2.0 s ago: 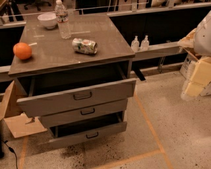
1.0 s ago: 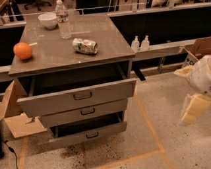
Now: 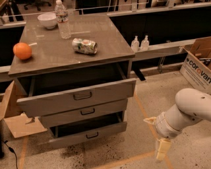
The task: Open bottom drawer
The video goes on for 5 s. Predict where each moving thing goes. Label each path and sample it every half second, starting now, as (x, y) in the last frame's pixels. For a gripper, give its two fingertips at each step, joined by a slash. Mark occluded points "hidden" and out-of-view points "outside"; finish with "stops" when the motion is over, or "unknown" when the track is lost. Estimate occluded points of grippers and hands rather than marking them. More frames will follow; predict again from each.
robot gripper with yellow fingers: (144, 120)/(158, 161) (144, 118)/(155, 158) (140, 116)/(146, 153) (134, 114)/(136, 146) (127, 111)/(126, 139) (120, 113)/(122, 140) (115, 114)/(118, 141) (112, 115)/(115, 141) (111, 119)/(114, 143) (109, 118)/(113, 142) (108, 118)/(112, 141)

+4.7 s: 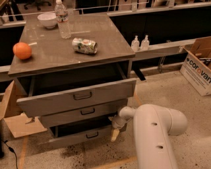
gray drawer with black handle: (88, 130) (88, 130) (88, 130) (88, 131) (89, 132) (89, 136) stops
robot gripper with yellow fingers: (108, 118)/(112, 141) (108, 118)/(112, 141) (107, 119)/(111, 140) (107, 123)/(109, 136) (108, 128)/(110, 133) (110, 134)/(112, 139) (111, 135)/(113, 139) (112, 131)/(114, 140) (113, 128)/(114, 136) (113, 127)/(114, 129) (111, 125)/(112, 126)

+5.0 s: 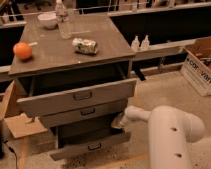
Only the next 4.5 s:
gray drawer with black handle: (89, 137) (89, 137) (89, 137) (89, 137) (89, 137) (90, 140) (92, 143) (93, 146) stops
robot gripper with yellow fingers: (111, 125)/(112, 126) (110, 125)/(110, 127) (108, 126)/(109, 128) (106, 128)/(107, 130) (105, 132)/(107, 134) (106, 139)/(107, 140) (108, 147)/(109, 149) (110, 152)/(111, 154) (112, 148)/(114, 150) (115, 143)/(116, 145)

